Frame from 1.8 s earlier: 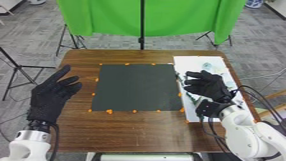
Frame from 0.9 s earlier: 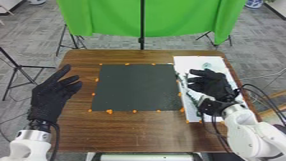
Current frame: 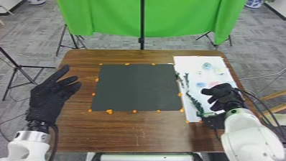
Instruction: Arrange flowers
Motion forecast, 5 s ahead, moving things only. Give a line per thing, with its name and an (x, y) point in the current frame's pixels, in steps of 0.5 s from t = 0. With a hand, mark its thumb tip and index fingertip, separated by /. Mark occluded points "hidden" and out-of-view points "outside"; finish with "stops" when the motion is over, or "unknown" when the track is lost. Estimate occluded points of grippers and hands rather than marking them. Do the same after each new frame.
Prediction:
green leafy sprig: (196, 105) (196, 105) (196, 105) (196, 105) (197, 104) (198, 101) (199, 98) (200, 97) hidden hidden hidden
left black-gloved robot hand: (68, 67)/(77, 78) (68, 66)/(77, 77) (69, 65)/(78, 77) (69, 65)/(78, 76) (69, 64)/(78, 76) (69, 64)/(77, 76) (68, 64)/(76, 76) (70, 59)/(79, 70) (78, 44)/(86, 58) (85, 30)/(94, 45) (84, 16)/(93, 34)
right black-gloved robot hand: (202, 91)/(209, 102) (199, 99)/(207, 107) (196, 107)/(204, 112) (195, 110)/(200, 113) (196, 107)/(200, 110) (197, 103)/(201, 106) (199, 99)/(203, 103) (187, 94)/(191, 98) (155, 88)/(159, 91) (124, 81)/(127, 85) (122, 78)/(125, 83)

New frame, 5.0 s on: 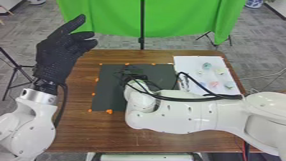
green leafy sprig: hidden hidden (124, 96) (121, 96) (119, 96) stops
left black-gloved robot hand: (84, 16)/(93, 34) (82, 14)/(92, 32) (80, 25)/(89, 41) (80, 24)/(89, 40) (80, 24)/(89, 40) (78, 24)/(88, 40) (67, 36)/(77, 51) (56, 49)/(67, 63) (54, 50)/(65, 64) (55, 52)/(65, 65) (55, 52)/(66, 66)
right black-gloved robot hand: (122, 78)/(125, 83) (119, 82)/(122, 88) (126, 87)/(131, 94) (123, 90)/(127, 97) (119, 93)/(123, 100) (118, 96)/(124, 102) (141, 84)/(149, 91) (164, 73)/(174, 81) (208, 84)/(219, 94) (227, 100)/(238, 108) (230, 107)/(239, 112)

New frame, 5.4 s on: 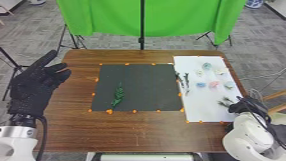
branched sprig with yellow-green buds: (232, 106) (225, 102) (210, 96) (162, 81) (136, 78) (132, 86) (129, 91) (129, 94) stops
left black-gloved robot hand: (55, 52)/(66, 65) (54, 52)/(65, 65) (53, 51)/(65, 64) (55, 46)/(66, 60) (59, 36)/(70, 51) (68, 31)/(79, 46) (75, 27)/(85, 43) (75, 29)/(85, 45) (71, 37)/(81, 52) (65, 44)/(75, 58) (61, 45)/(71, 59)
right black-gloved robot hand: (229, 110)/(236, 112) (225, 102)/(231, 106) (211, 92)/(217, 97) (162, 77)/(168, 81) (136, 73)/(141, 78) (134, 81)/(140, 87) (133, 87)/(139, 93) (131, 89)/(139, 96) (131, 86)/(140, 95) (138, 85)/(147, 95) (146, 92)/(153, 100)

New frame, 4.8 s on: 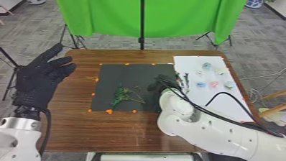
left black-gloved robot hand: (61, 45)/(71, 59) (61, 45)/(71, 59) (62, 44)/(72, 58) (62, 44)/(72, 58) (54, 49)/(65, 62) (50, 59)/(61, 72) (51, 63)/(62, 75) (53, 61)/(64, 73) stops
right black-gloved robot hand: (148, 89)/(156, 96) (142, 97)/(148, 105) (133, 103)/(141, 108) (129, 106)/(137, 110) (154, 83)/(163, 91) (176, 76)/(186, 85) (183, 82)/(192, 89) (180, 88)/(187, 91) (179, 85)/(185, 89) (180, 84)/(185, 88) (180, 81)/(185, 86)

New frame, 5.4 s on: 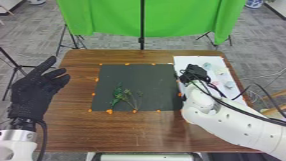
dark forked sprig: (183, 83) (184, 82) (185, 82) (180, 81) (176, 79) (171, 80) (164, 87) (157, 94) (155, 96) stops
right black-gloved robot hand: (180, 79)/(185, 85) (181, 80)/(185, 85) (181, 81)/(186, 85) (177, 80)/(182, 84) (172, 78)/(177, 83) (168, 78)/(172, 83) (161, 86)/(166, 90) (154, 93)/(159, 98) (152, 93)/(158, 99) (152, 93)/(159, 99) (170, 84)/(179, 91)

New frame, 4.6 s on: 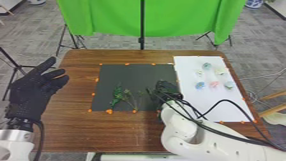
blue flower head: (200, 85) hidden (199, 86) (195, 89) (195, 89) hidden hidden hidden hidden hidden hidden
left black-gloved robot hand: (54, 59)/(64, 71) (57, 57)/(67, 70) (62, 54)/(71, 67) (63, 53)/(73, 66) (63, 53)/(73, 66) (63, 53)/(72, 66) (63, 47)/(73, 60) (67, 33)/(77, 47) (71, 12)/(81, 30) (73, 5)/(83, 24) (72, 8)/(83, 26)
right black-gloved robot hand: (152, 93)/(160, 99) (174, 82)/(183, 89) (195, 82)/(203, 87) (194, 90)/(201, 92) (191, 91)/(197, 91) (190, 89)/(197, 89) (175, 83)/(181, 83) (136, 73)/(141, 72) (108, 75)/(113, 73) (95, 74)/(101, 73) (92, 80)/(98, 79)

